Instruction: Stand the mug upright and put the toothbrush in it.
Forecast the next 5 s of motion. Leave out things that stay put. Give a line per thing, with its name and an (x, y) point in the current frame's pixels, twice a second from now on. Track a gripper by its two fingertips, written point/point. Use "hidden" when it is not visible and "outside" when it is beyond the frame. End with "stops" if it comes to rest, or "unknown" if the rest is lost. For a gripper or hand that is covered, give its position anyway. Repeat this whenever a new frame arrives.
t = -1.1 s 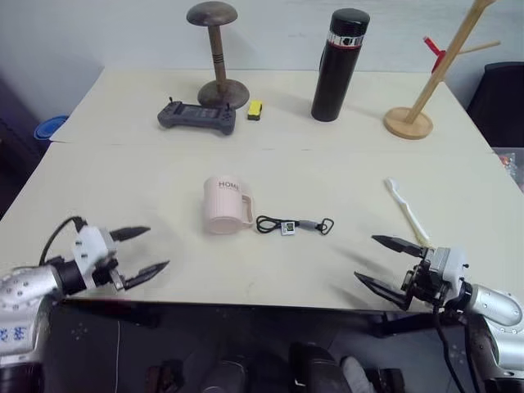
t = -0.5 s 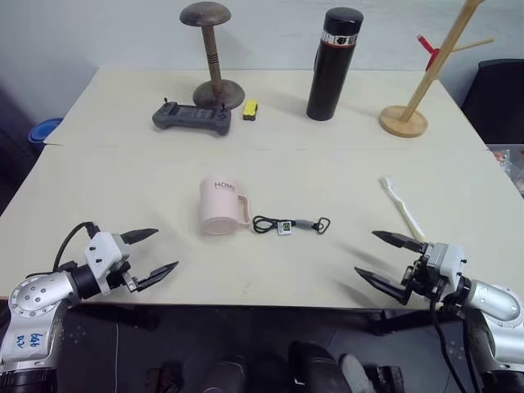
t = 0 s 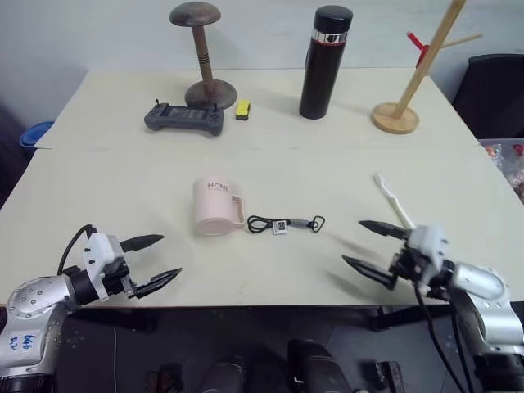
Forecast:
pink mug: (215, 205) (219, 205) (215, 205) (222, 203) (220, 204) (202, 204) (173, 206) (165, 211) (166, 210) (161, 210) (136, 216)
black and grey lanyard with tag: (285, 224) (288, 224) (334, 214) (420, 214) (460, 223) (474, 226) (469, 224) (469, 223) (471, 225) (474, 227) (476, 229)
left gripper: (164, 237)/(183, 269) (173, 239)/(189, 273) (219, 237)/(230, 282) (238, 215)/(254, 252) (250, 194)/(274, 222) (238, 192)/(265, 210) (216, 212)/(234, 224) (210, 216)/(226, 225) (221, 204)/(241, 213) (223, 197)/(246, 205) (190, 209)/(212, 216)
right gripper: (359, 222)/(341, 256) (297, 212)/(289, 235) (345, 207)/(347, 212) (411, 204)/(406, 217) (418, 208)/(403, 232) (395, 211)/(381, 240) (372, 212)/(360, 241) (367, 216)/(356, 244) (367, 220)/(356, 248) (365, 224)/(355, 252) (352, 222)/(345, 253)

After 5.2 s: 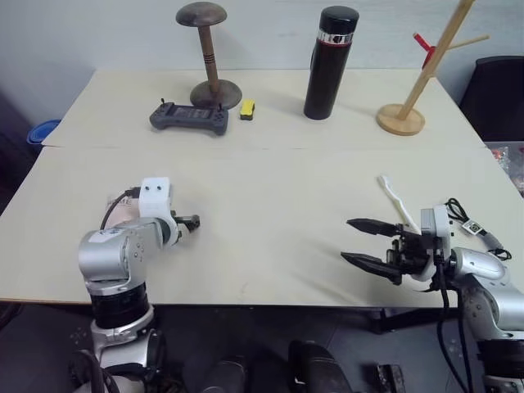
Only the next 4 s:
pink mug: (125, 218) (190, 183) (270, 205) (271, 211) (269, 210) (271, 209) (269, 208) (265, 208) (258, 208)
white toothbrush: (401, 210) (406, 211) (402, 210) (398, 208) (400, 208) (403, 209) (402, 206) (331, 156) (271, 163)
black and grey lanyard with tag: (477, 229) (480, 232) (477, 230) (472, 227) (475, 227) (478, 228) (476, 227) (471, 224) (463, 220)
left gripper: (177, 214)/(199, 220) (223, 189)/(231, 192) (288, 223)/(294, 228) (283, 235)/(291, 261) (252, 223)/(261, 258) (219, 208)/(230, 248) (216, 212)/(226, 255) (202, 211)/(217, 248) (194, 208)/(212, 241)
right gripper: (346, 222)/(341, 254) (351, 222)/(342, 256) (380, 221)/(364, 252) (392, 215)/(372, 243) (394, 211)/(379, 228) (395, 207)/(388, 211) (399, 208)/(395, 211) (333, 168)/(326, 173) (277, 152)/(264, 169)

